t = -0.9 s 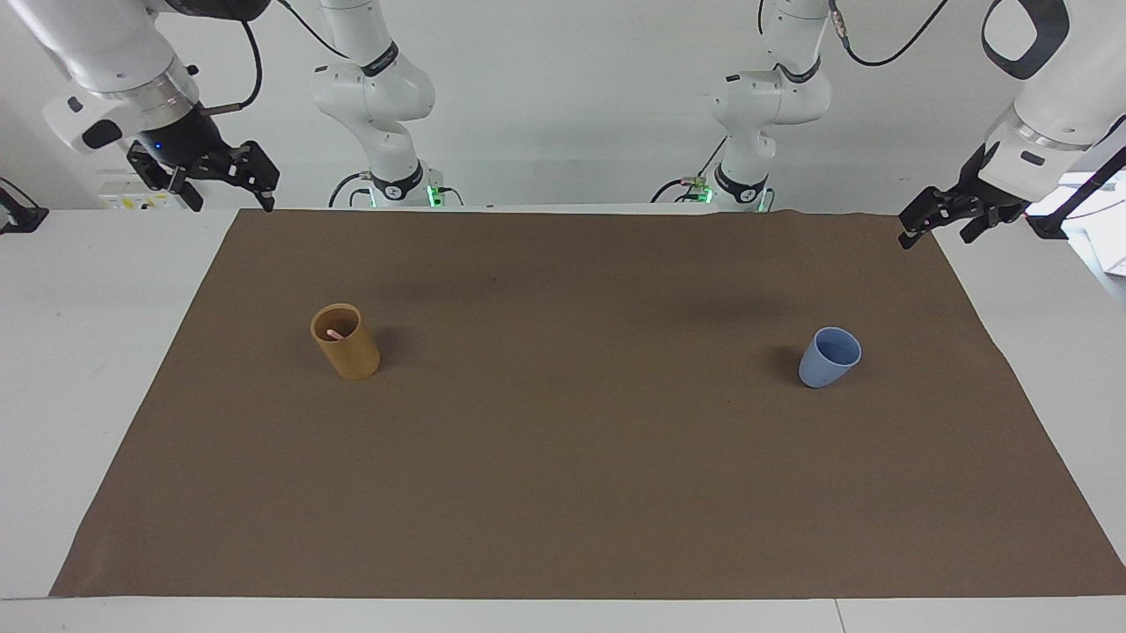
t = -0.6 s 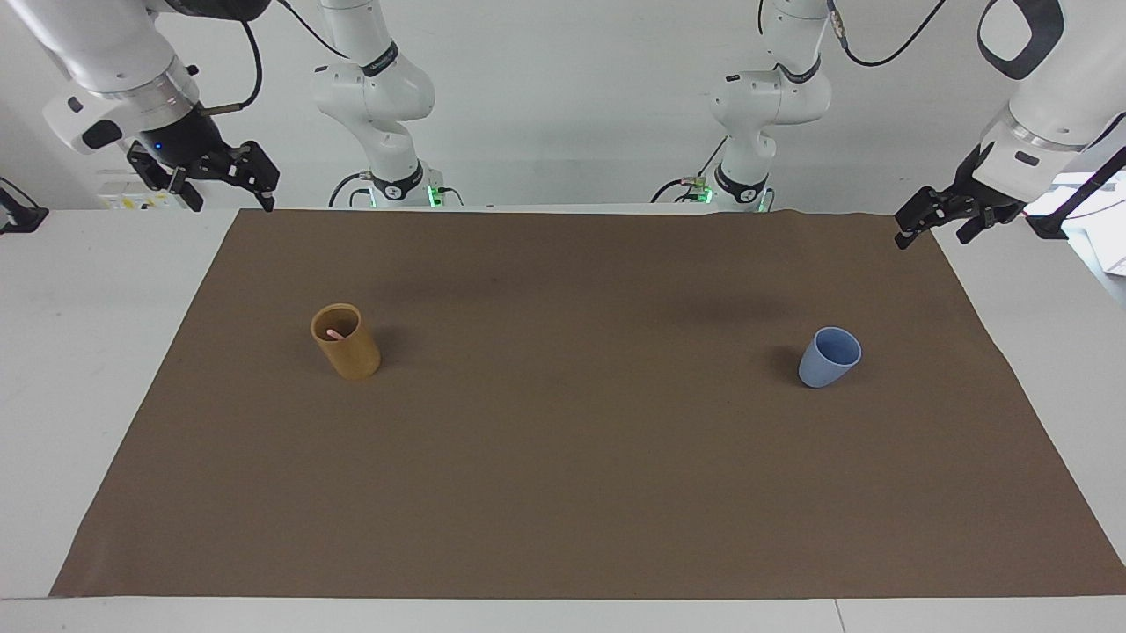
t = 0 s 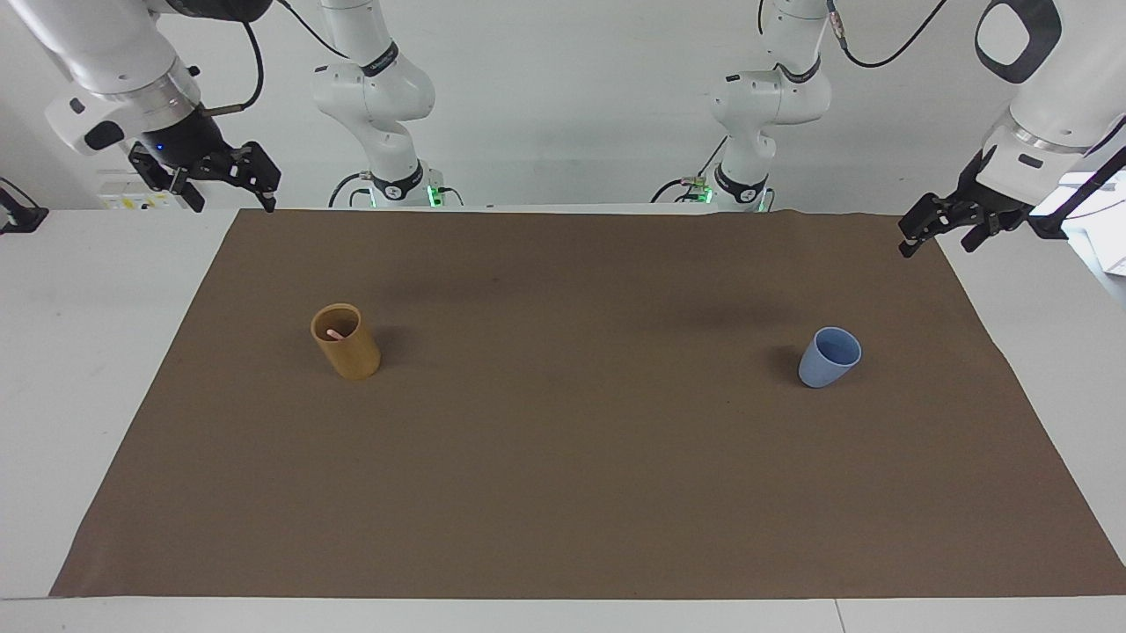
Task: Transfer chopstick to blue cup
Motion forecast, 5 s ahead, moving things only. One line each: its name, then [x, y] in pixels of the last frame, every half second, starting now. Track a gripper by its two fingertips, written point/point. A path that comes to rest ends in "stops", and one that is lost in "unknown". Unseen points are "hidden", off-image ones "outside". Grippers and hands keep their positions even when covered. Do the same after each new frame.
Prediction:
blue cup: [829, 357] [829, 357] [824, 357] [732, 356] [616, 324] stops
left gripper: [199, 211]/[271, 211] [201, 211]/[273, 211] [201, 211]/[273, 211] [204, 213]/[275, 211] [221, 287]/[289, 262] [258, 329]/[318, 293] [297, 350]/[348, 316] [315, 362]/[352, 338] [331, 359]/[357, 339] [334, 354]/[357, 337] [334, 349]/[352, 336]
right gripper: [906, 255]/[968, 250] [865, 341]/[917, 335] [840, 351]/[856, 352] [739, 342]/[754, 349] [618, 313]/[646, 314] [701, 274]/[750, 259] [865, 228]/[921, 218] [893, 221]/[949, 212] stops

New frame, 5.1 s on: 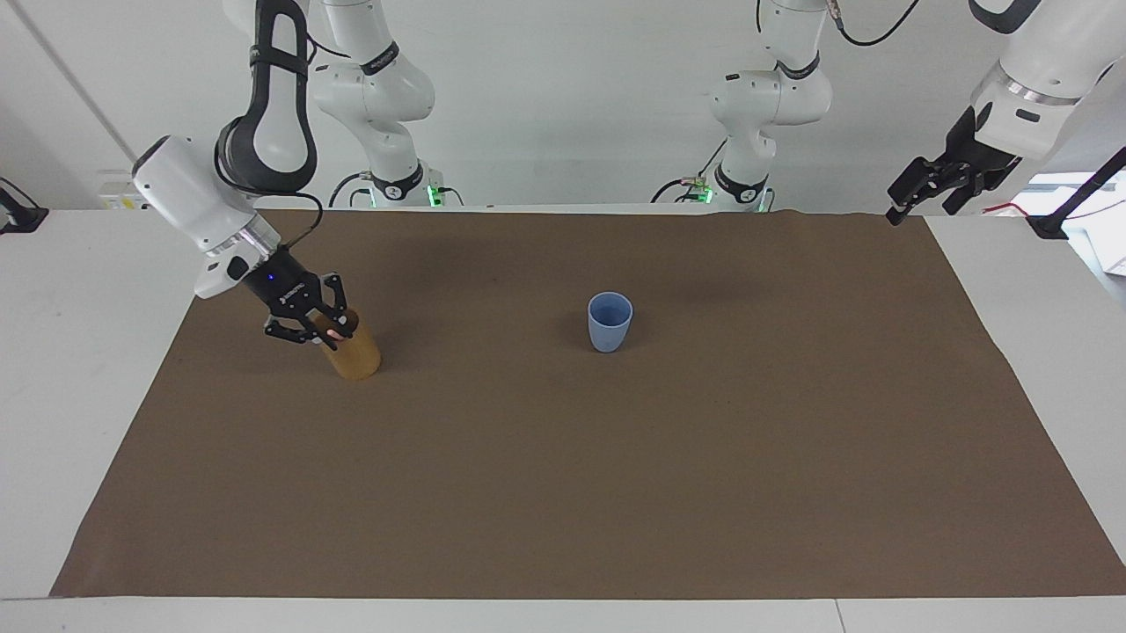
pink chopstick: [343, 339] [336, 332] [332, 249] [504, 261] [582, 299] [609, 316] [607, 323] [596, 318] stops
left gripper: [334, 348]/[350, 336] [325, 332]/[336, 327] [329, 258]/[341, 252] [507, 275]/[519, 269] [584, 308]/[595, 304] [609, 320]/[619, 317] [591, 320]/[628, 313] [509, 323]/[575, 309] [311, 257]/[381, 259] [180, 202]/[252, 207] [194, 206]/[266, 211]

